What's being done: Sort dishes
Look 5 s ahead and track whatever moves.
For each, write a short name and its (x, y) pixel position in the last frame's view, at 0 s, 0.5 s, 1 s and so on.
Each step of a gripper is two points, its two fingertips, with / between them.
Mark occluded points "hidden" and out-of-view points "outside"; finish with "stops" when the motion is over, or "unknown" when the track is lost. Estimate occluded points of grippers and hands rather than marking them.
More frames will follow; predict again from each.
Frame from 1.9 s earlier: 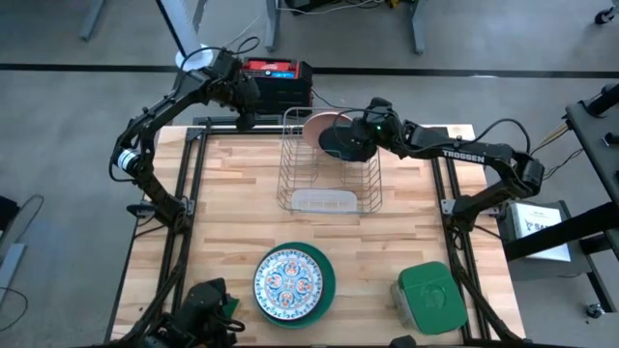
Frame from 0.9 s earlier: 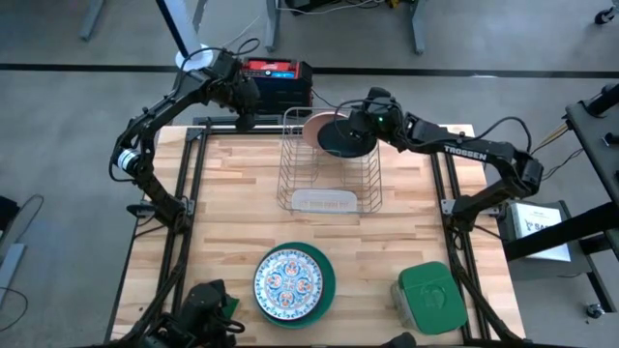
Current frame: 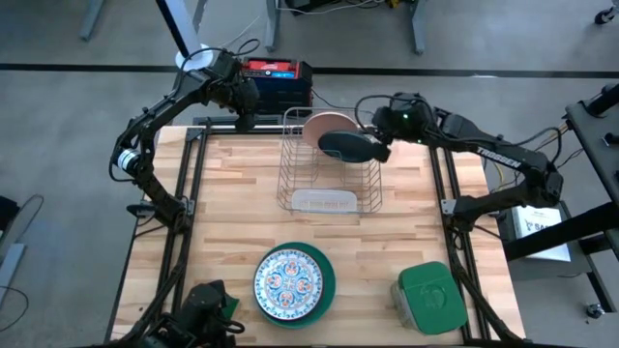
dark green plate: (346, 146) (344, 146) (338, 147) (330, 148) stops
robot's left gripper: (256, 108)/(259, 120) (255, 108)/(259, 120) (255, 108)/(259, 120) (255, 109)/(259, 120) (264, 124)/(265, 136) (280, 171)/(277, 184) (274, 210)/(274, 226) (270, 255)/(270, 271) (272, 283)/(272, 299) (273, 285)/(274, 301) (279, 279)/(281, 295)
robot's right gripper: (368, 127)/(370, 122) (368, 142)/(368, 142) (366, 138)/(366, 138) (366, 131)/(366, 131) (362, 126)/(362, 126) (355, 163)/(355, 163) (363, 199)/(363, 199) (357, 229)/(357, 229) (344, 245)/(344, 245) (321, 255)/(321, 255) (317, 263)/(318, 255)

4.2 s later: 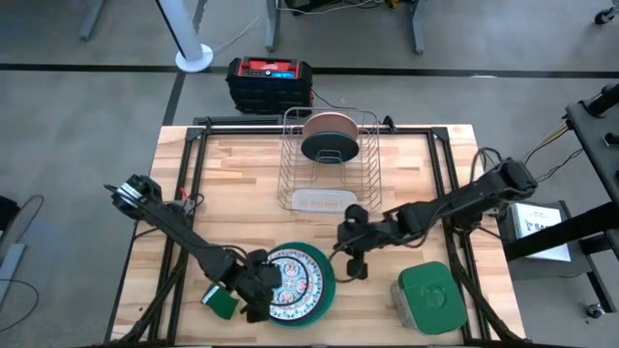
white patterned plate: (288, 284) (291, 282) (295, 280) (297, 279) stops
large green plate: (295, 284) (298, 282) (301, 280) (302, 279) (305, 277) stops
robot's left gripper: (272, 284)/(273, 300) (276, 284)/(277, 300) (280, 276)/(283, 291) (282, 276)/(285, 291) (284, 273)/(287, 289) (290, 271)/(292, 287) (291, 269)/(294, 285) (289, 265)/(291, 281) (283, 267)/(285, 282) (277, 273)/(280, 288) (279, 275)/(282, 291)
robot's right gripper: (335, 248)/(335, 248) (316, 259)/(317, 256) (318, 264)/(320, 254) (326, 268)/(327, 253) (324, 265)/(325, 251) (322, 259)/(325, 248) (324, 251)/(324, 249) (324, 250)/(324, 250) (325, 254)/(325, 254) (328, 257)/(328, 257) (327, 259)/(328, 258)

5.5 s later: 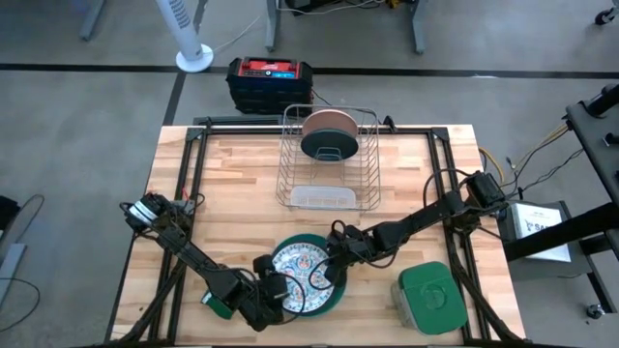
white patterned plate: (301, 277) (299, 277) (297, 277) (295, 278) (292, 281) (287, 282) (287, 279) (288, 277) (292, 276) (296, 276) (301, 278)
robot's left gripper: (284, 277)/(288, 293) (287, 276)/(291, 291) (280, 276)/(283, 292) (258, 273)/(268, 285) (260, 277)/(270, 285) (261, 271)/(271, 280) (265, 264)/(269, 268) (265, 261)/(269, 264) (269, 258)/(271, 260) (279, 261)/(280, 264) (286, 264)/(287, 266)
robot's right gripper: (325, 263)/(328, 256) (322, 263)/(326, 254) (323, 261)/(324, 257) (323, 260)/(323, 260) (321, 264)/(321, 264) (317, 267)/(317, 267) (316, 268)/(316, 268) (324, 263)/(324, 263) (325, 265)/(326, 256) (318, 266)/(318, 248) (315, 270)/(313, 260)

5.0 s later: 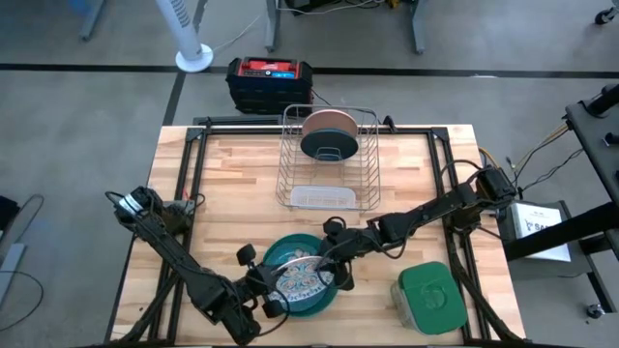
white patterned plate: (301, 278) (301, 276) (304, 275) (313, 230) (323, 185) (333, 140) (333, 143) (334, 146) (335, 150) (335, 156) (331, 160)
robot's left gripper: (286, 264)/(287, 266) (281, 257)/(286, 267) (274, 257)/(282, 274) (259, 244)/(266, 261) (250, 207)/(260, 221) (236, 161)/(249, 173) (226, 135)/(239, 144) (220, 125)/(234, 133) (214, 115)/(227, 125) (246, 110)/(254, 125) (252, 107)/(260, 122)
robot's right gripper: (315, 270)/(313, 260) (314, 264)/(314, 263) (318, 260)/(318, 259) (332, 236)/(332, 235) (363, 157)/(363, 156) (353, 133)/(353, 132) (351, 135)/(351, 135) (354, 140)/(354, 140) (353, 143)/(353, 143) (352, 148)/(352, 148) (347, 152)/(347, 151)

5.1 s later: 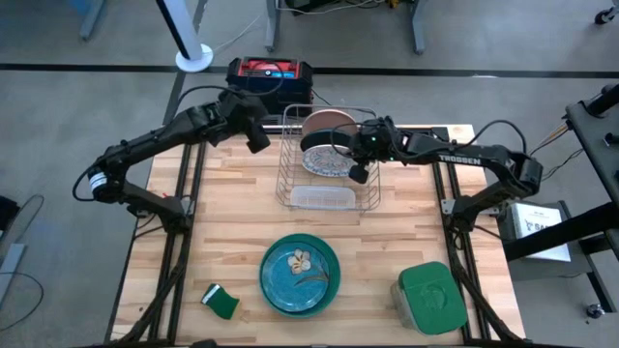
robot's left gripper: (255, 108)/(263, 123) (256, 109)/(264, 123) (255, 113)/(263, 128) (257, 114)/(264, 129) (267, 127)/(273, 141) (260, 171)/(263, 184) (258, 225)/(256, 239) (259, 244)/(260, 260) (264, 261)/(265, 276) (267, 271)/(267, 287) (275, 277)/(276, 293)
robot's right gripper: (346, 152)/(347, 151) (340, 152)/(340, 151) (340, 153)/(342, 149) (344, 155)/(346, 148) (354, 156)/(357, 147) (369, 167)/(372, 160) (365, 208)/(367, 203) (353, 238)/(354, 232) (337, 256)/(340, 246) (323, 264)/(328, 251) (320, 266)/(327, 252)

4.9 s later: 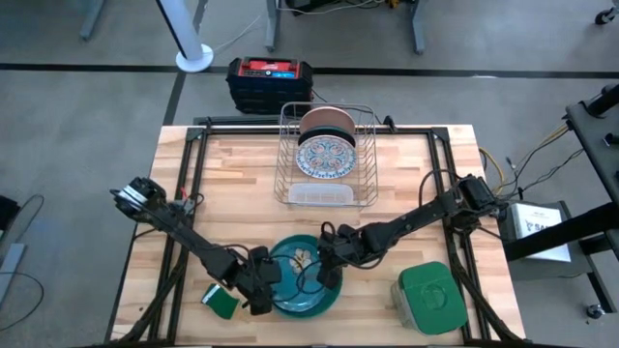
blue flower plate: (299, 277) (303, 279) (301, 281) (298, 283) (297, 285) (298, 288) stops
large green plate: (303, 276) (307, 278) (303, 280) (298, 280) (297, 281) (296, 283) (301, 285) (303, 287) (303, 287) (304, 290) (302, 293)
robot's right gripper: (320, 266)/(326, 252) (321, 268)/(328, 255) (316, 272)/(320, 263) (315, 265)/(316, 262) (314, 261)/(315, 259) (316, 263)/(316, 263) (316, 262)/(317, 261) (315, 263)/(317, 258) (324, 271)/(329, 262) (319, 284)/(326, 271) (312, 282)/(316, 274)

